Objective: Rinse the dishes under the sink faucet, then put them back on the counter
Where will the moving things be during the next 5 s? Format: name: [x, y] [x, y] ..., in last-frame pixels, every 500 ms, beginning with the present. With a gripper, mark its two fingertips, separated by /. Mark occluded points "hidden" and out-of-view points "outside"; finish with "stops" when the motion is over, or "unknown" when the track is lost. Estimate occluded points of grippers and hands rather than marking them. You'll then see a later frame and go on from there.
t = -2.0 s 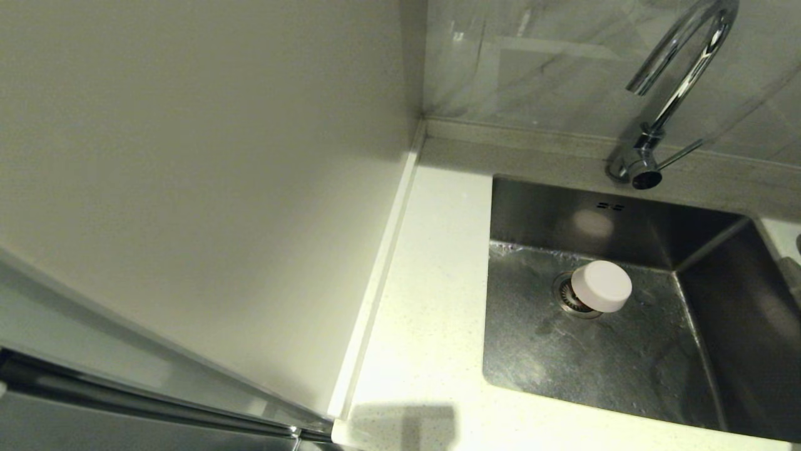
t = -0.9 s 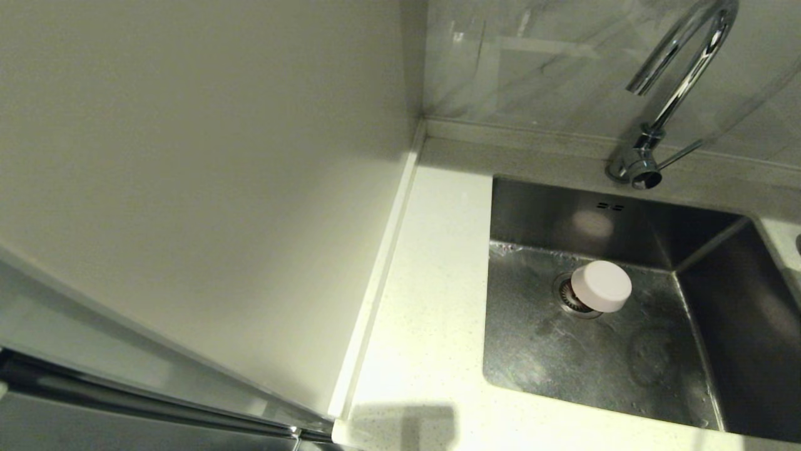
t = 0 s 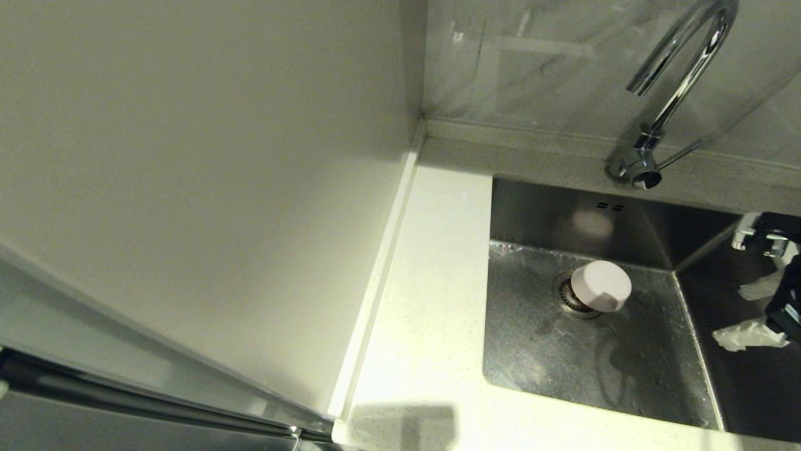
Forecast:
robot's right gripper: [718, 342]/[744, 301] [657, 314]/[680, 276] [623, 321]/[641, 281] [607, 312]/[628, 277] [603, 318]/[624, 285] [588, 308]/[610, 275] [582, 301]/[605, 270] [585, 307]/[609, 275] [575, 314]/[598, 281] [558, 319]/[579, 286] [545, 311]/[567, 280]

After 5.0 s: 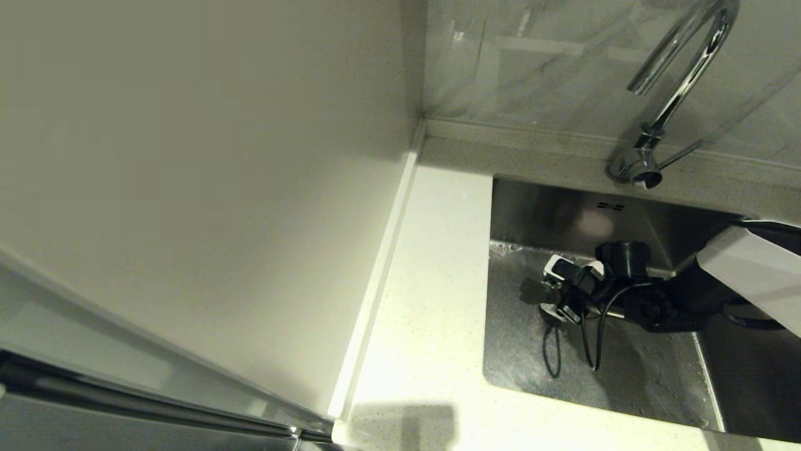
pale pink bowl: [601, 286] [608, 287] [623, 293] [640, 295] [657, 297] [673, 297] [670, 283] [670, 280] [681, 284] [675, 308] [647, 330]
robot's right gripper: [545, 311]/[567, 280] [557, 303]/[583, 274] [582, 299]/[610, 271] [612, 302]/[642, 274] [633, 299]/[666, 273] [642, 298]/[676, 272] [642, 278]/[678, 254] [643, 274]/[679, 250] [654, 263]/[675, 250] [685, 270]/[686, 269] [705, 280]/[706, 279]

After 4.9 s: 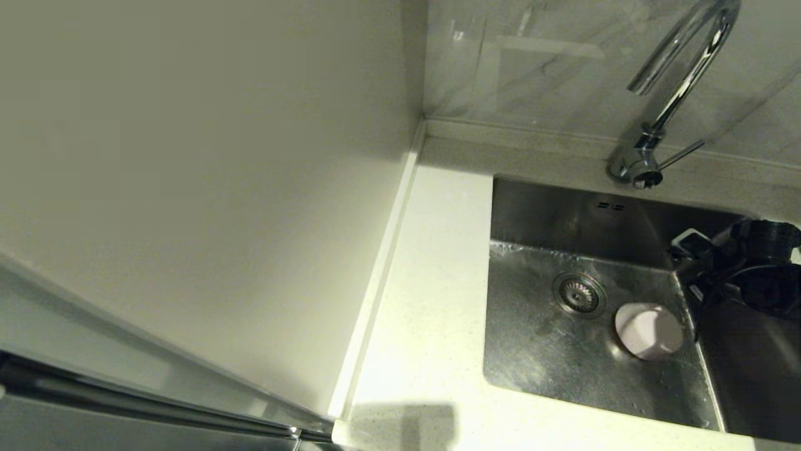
pale pink bowl: [648, 331] [637, 326] [625, 321] [617, 318] stops
robot's right gripper: [704, 279]/[705, 279] [704, 286]/[706, 286] [675, 310]/[676, 310] [686, 337]/[686, 337] [660, 343]/[661, 343] [611, 336]/[612, 334] [596, 335]/[600, 325] [596, 332]/[597, 329] [581, 334]/[589, 313] [560, 318]/[570, 286] [562, 312]/[574, 279]

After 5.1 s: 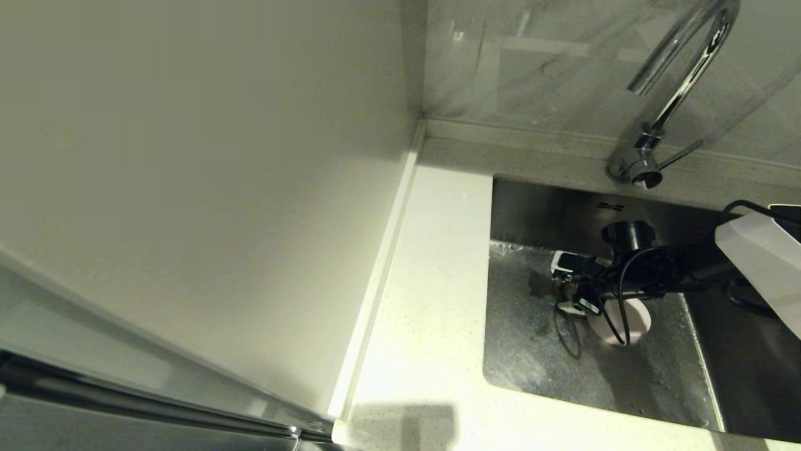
pale pink bowl: [617, 318] [618, 319] [635, 326] [647, 332] [648, 333] [648, 333] [648, 333] [648, 333] [646, 330] [640, 323] [637, 315]
robot's right gripper: [565, 310]/[577, 277] [586, 303]/[600, 269] [605, 305]/[618, 269] [624, 309]/[637, 272] [672, 355]/[681, 313] [691, 390]/[699, 346] [666, 366]/[681, 329] [665, 368]/[681, 333] [653, 358]/[668, 325] [644, 356]/[658, 324] [626, 340]/[643, 310]

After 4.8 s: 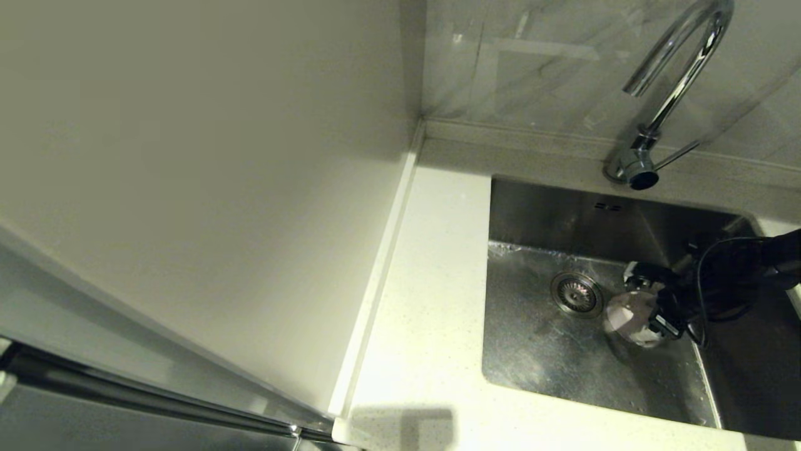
pale pink bowl: [637, 318] [638, 311] [638, 304] [638, 301] [638, 301] [638, 300] [636, 299] [640, 312] stops
robot's right gripper: [629, 342]/[647, 311] [625, 341]/[643, 311] [622, 321]/[646, 295] [641, 296]/[672, 271] [647, 303]/[681, 281] [633, 310]/[663, 288] [617, 303]/[646, 281] [608, 309]/[637, 286] [608, 299]/[639, 276] [608, 287]/[644, 268] [631, 303]/[668, 281]

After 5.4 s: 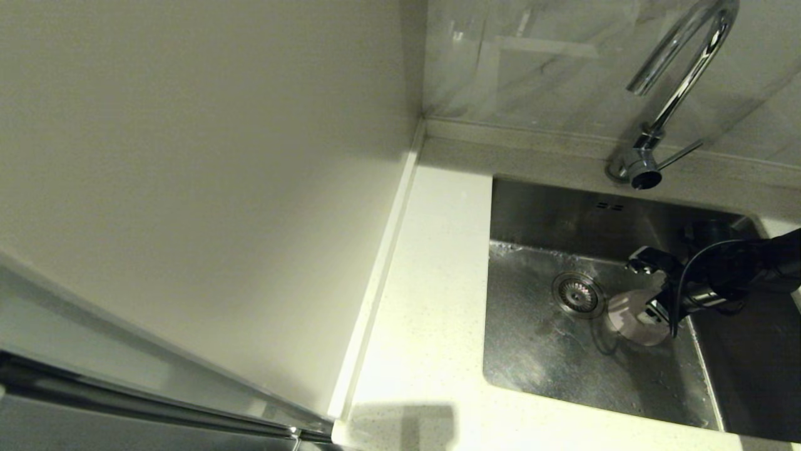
pale pink bowl: [641, 318] [638, 318] [635, 308] [632, 309] [632, 309] [631, 308] [630, 302] stops
robot's right gripper: [642, 324]/[677, 298] [635, 332]/[667, 306] [632, 313]/[668, 289] [654, 322]/[692, 297] [645, 355]/[675, 330] [621, 346]/[649, 323] [612, 326]/[642, 304] [610, 312]/[642, 291] [619, 291]/[657, 270] [631, 282]/[671, 260] [607, 325]/[637, 304]

